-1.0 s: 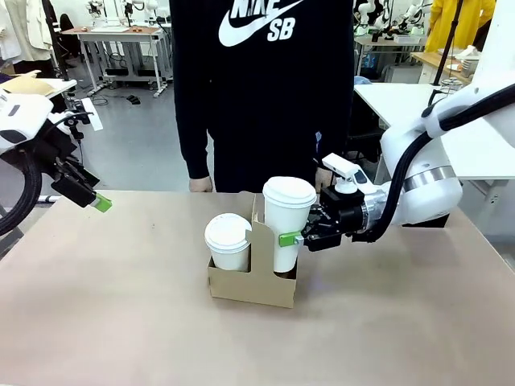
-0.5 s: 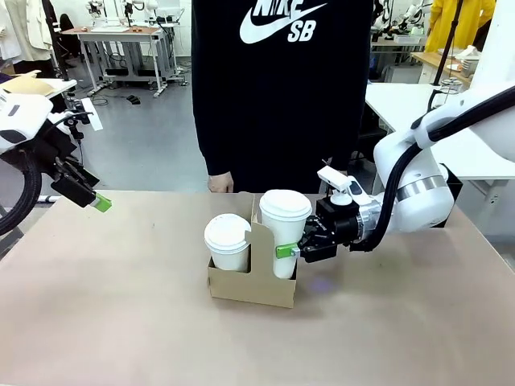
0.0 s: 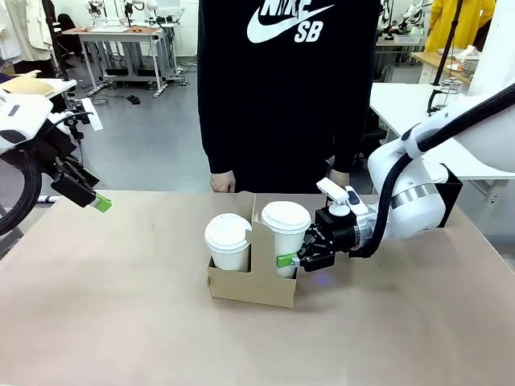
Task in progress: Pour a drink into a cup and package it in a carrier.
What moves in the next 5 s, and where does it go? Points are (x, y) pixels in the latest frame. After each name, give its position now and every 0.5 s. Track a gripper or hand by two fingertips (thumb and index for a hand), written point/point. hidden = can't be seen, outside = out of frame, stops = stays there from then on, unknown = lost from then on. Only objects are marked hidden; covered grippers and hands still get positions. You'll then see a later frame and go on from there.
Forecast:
white lidded paper cup: (285, 244) (286, 249) (286, 255) (286, 255) (286, 255) (286, 255) (286, 255) (286, 255) (286, 255) (282, 240) (301, 170)
white lidded paper cup: (230, 249) (233, 248) (235, 248) (235, 248) (235, 248) (235, 248) (235, 248) (235, 248) (234, 248) (230, 234) (266, 179)
brown cardboard cup carrier: (253, 260) (255, 259) (257, 258) (257, 258) (257, 258) (257, 258) (257, 258) (257, 258) (257, 258) (252, 246) (282, 187)
hand on the left: (232, 192)/(225, 196) (233, 193)/(227, 197) (235, 193)/(229, 197) (235, 193)/(229, 197) (235, 193)/(228, 197) (234, 193)/(228, 197) (233, 192)/(227, 196) (249, 173)/(242, 178) (259, 202)/(250, 208) (262, 200)/(253, 207) (286, 145)/(276, 147)
hand on the right: (330, 188)/(336, 193) (330, 188)/(336, 193) (330, 188)/(336, 193) (329, 189)/(334, 193) (327, 189)/(333, 194) (327, 189)/(332, 194) (327, 188)/(331, 193) (330, 188)/(334, 193) (331, 182)/(330, 188) (325, 170)/(323, 176) (316, 157)/(315, 162)
robot's right gripper: (264, 240)/(277, 260) (266, 245)/(282, 268) (271, 236)/(288, 264) (293, 223)/(310, 250) (347, 206)/(353, 227) (423, 190)/(410, 206) (432, 194)/(418, 209) stops

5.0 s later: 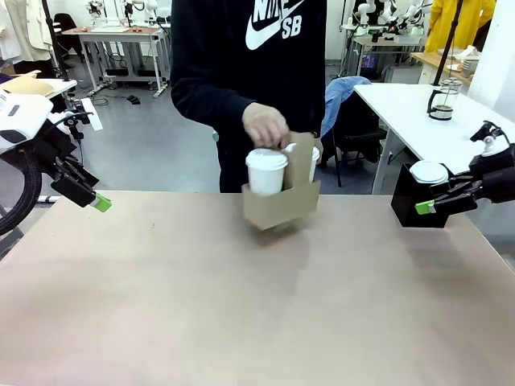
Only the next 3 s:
white lidded paper cup: (301, 170) (337, 133) (407, 108) hidden hidden hidden hidden
white lidded paper cup: (266, 179) (326, 142) (381, 103) (433, 104) (448, 105) stops
brown cardboard cup carrier: (282, 187) (331, 144) (391, 112) (444, 108) (457, 106) stops
hand on the left: (286, 145)/(276, 147) (340, 109)/(335, 115) (406, 76)/(402, 80) (463, 77)/(466, 78) (479, 76)/(488, 77) (413, 118)/(416, 121) (344, 160)/(340, 166)

